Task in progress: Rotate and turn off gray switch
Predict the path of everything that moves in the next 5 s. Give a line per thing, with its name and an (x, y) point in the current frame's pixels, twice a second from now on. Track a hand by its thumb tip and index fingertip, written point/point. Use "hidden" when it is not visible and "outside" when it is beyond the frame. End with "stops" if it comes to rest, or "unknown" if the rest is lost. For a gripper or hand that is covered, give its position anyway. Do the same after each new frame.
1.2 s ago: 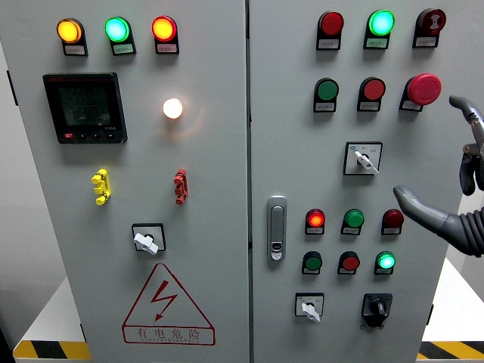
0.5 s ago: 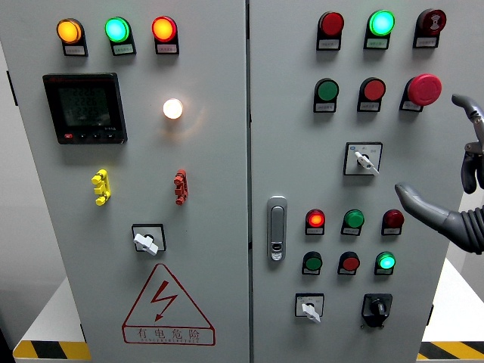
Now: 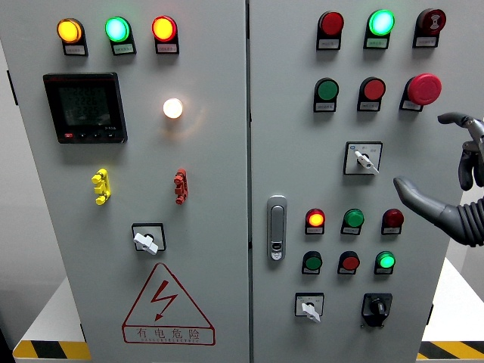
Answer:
right robot hand: (396, 180)/(440, 119) (388, 169)/(426, 147) (375, 170)/(412, 161) (358, 171)/(394, 166) (350, 172)/(386, 167) (347, 172)/(382, 169) (346, 171)/(381, 170) (348, 169)/(380, 172) (352, 165)/(379, 174) (354, 162)/(377, 175) (353, 160)/(376, 176)

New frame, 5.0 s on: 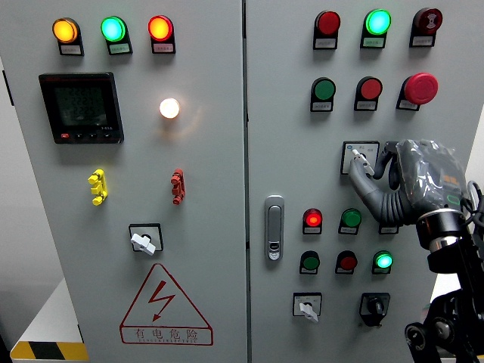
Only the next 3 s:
right robot hand: (353, 160)/(376, 176) (354, 157)/(375, 172) (357, 156)/(374, 172) (364, 154)/(378, 167) (373, 151)/(384, 157) (379, 152)/(390, 139) (388, 173)/(427, 121)

